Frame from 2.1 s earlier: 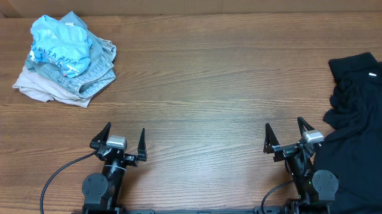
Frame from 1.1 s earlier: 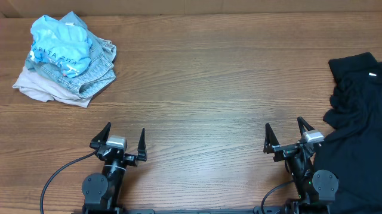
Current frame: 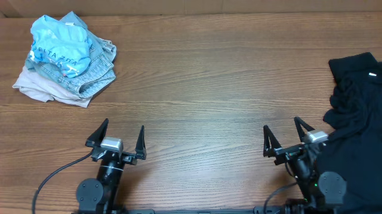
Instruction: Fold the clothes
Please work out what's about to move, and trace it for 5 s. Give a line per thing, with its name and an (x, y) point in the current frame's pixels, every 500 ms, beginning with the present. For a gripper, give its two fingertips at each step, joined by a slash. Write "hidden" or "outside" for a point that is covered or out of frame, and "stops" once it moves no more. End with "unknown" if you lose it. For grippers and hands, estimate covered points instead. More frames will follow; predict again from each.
black t-shirt: (353, 140) (353, 140) (353, 140) (353, 140) (353, 140) (353, 140) (353, 140) (352, 138) (345, 135) (340, 134) (340, 134)
black high-collared garment: (357, 122) (357, 122) (357, 122) (357, 122) (357, 122) (357, 122) (357, 122) (357, 122) (348, 120) (343, 119) (343, 119)
robot's left gripper: (107, 119)/(141, 126) (88, 96)/(126, 98) (97, 76)/(133, 77) (105, 76)/(139, 78) (105, 77)/(139, 79) (105, 77)/(139, 79) (105, 77)/(139, 79) (105, 73)/(139, 75) (84, 38)/(126, 42) (59, 34)/(107, 35) (67, 39)/(112, 40)
robot's right gripper: (265, 127)/(295, 118) (267, 101)/(296, 102) (311, 71)/(329, 89) (345, 93)/(355, 107) (337, 101)/(347, 114) (333, 104)/(341, 115) (338, 106)/(338, 106) (334, 88)/(334, 88) (274, 30)/(274, 30) (235, 55)/(257, 57) (270, 84)/(285, 91)

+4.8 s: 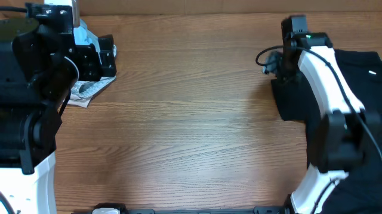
black t-shirt: (340, 134) (340, 134) (341, 134) (337, 126) (289, 122) (269, 127) (256, 130) (253, 129) (251, 128) (198, 112) (190, 109)
robot's left gripper: (62, 36)/(109, 38) (71, 44)/(115, 45) (71, 45)/(115, 45) (71, 45)/(115, 46) (52, 39)/(98, 36) (36, 19)/(86, 17) (164, 39)/(170, 40) (219, 80)/(219, 80) (195, 82)/(195, 82) (116, 79)/(116, 79) (114, 56)/(114, 56)
robot's right gripper: (268, 73)/(286, 80) (267, 88)/(283, 95) (285, 90)/(285, 90) (320, 54)/(320, 54) (201, 72)/(201, 72) (157, 109)/(174, 98) (261, 51)/(279, 60) (280, 57)/(297, 69) (282, 58)/(303, 73) (279, 68)/(298, 81) (280, 84)/(280, 84)

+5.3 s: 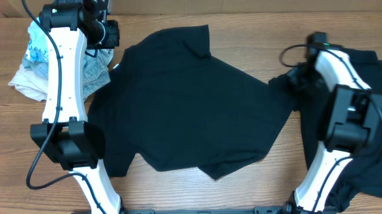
black t-shirt: (185, 107) (185, 107) (185, 107) (188, 101) (206, 93) stops
robot's left gripper: (113, 41)/(116, 41) (126, 45)/(137, 46) (125, 46)/(141, 46) (122, 44)/(144, 45) (123, 48)/(144, 49) (126, 62)/(143, 62) (113, 68)/(130, 68) (96, 62)/(118, 59) (88, 62)/(114, 59) (107, 77)/(115, 75) (140, 95)/(143, 95)
robot's right gripper: (297, 89)/(297, 89) (331, 88)/(335, 95) (280, 96)/(296, 107) (295, 70)/(295, 70) (295, 41)/(307, 53) (285, 62)/(306, 74) (269, 133)/(283, 143) (260, 147)/(270, 156) (273, 156)/(274, 156) (281, 135)/(284, 137) (258, 143)/(268, 150)

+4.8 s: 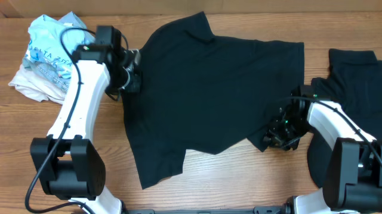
robot's left gripper: (135, 89)/(136, 89) (140, 101)/(147, 101) (138, 98)/(149, 98) (143, 97)/(146, 97) (138, 95)/(138, 95) (118, 70)/(125, 70) (122, 68)/(129, 67) (132, 92)/(139, 91) (118, 84)/(136, 85) (94, 115)/(111, 109) (121, 143)/(135, 139)
robot's right gripper: (262, 140)/(270, 146) (266, 153)/(266, 153) (292, 151)/(292, 151) (295, 158)/(295, 158) (296, 154)/(299, 156) (267, 135)/(276, 141) (269, 136)/(279, 142) (274, 106)/(276, 107) (276, 84)/(276, 84) (276, 67)/(283, 74) (278, 105)/(290, 116)

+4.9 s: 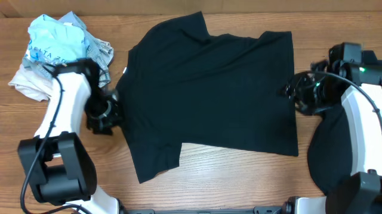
black t-shirt: (203, 93) (203, 93) (203, 93) (202, 94) (201, 94) (200, 94) (200, 94) (200, 94) (200, 87) (204, 81) (205, 79)
robot's left gripper: (114, 135)/(128, 131) (129, 160)/(145, 154) (137, 158)/(138, 157) (130, 149)/(130, 149) (124, 148)/(124, 148) (124, 147)/(125, 147) (125, 147)/(125, 146) (125, 149)/(125, 149) (112, 130)/(113, 130) (125, 111)/(125, 111) (120, 107)/(120, 107)
robot's right gripper: (277, 96)/(288, 107) (276, 133)/(288, 145) (287, 132)/(298, 147) (282, 142)/(294, 158) (283, 154)/(289, 162) (279, 163)/(282, 168) (281, 156)/(288, 165) (289, 162)/(289, 162) (291, 151)/(292, 151) (293, 135)/(294, 135) (295, 129)/(295, 129)

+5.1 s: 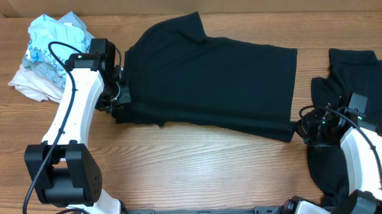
black t-shirt: (205, 79) (204, 77) (205, 75) (204, 75) (203, 74) (204, 74) (204, 74) (204, 74) (204, 75) (204, 82) (203, 95)
robot's left gripper: (120, 107)/(121, 107) (123, 98)/(123, 98) (123, 79)/(123, 79) (123, 79)/(123, 79) (121, 76)/(122, 76) (125, 75)/(128, 74) (116, 80)/(140, 78) (122, 105)/(145, 104) (124, 102)/(142, 101) (118, 116)/(133, 114) (100, 113)/(119, 108)
robot's right gripper: (295, 129)/(295, 129) (298, 120)/(298, 120) (300, 112)/(300, 113) (293, 109)/(293, 109) (290, 105)/(290, 105) (292, 105)/(293, 106) (284, 110)/(295, 121) (279, 121)/(291, 132) (278, 119)/(289, 130) (281, 141)/(281, 141) (287, 140)/(298, 150)

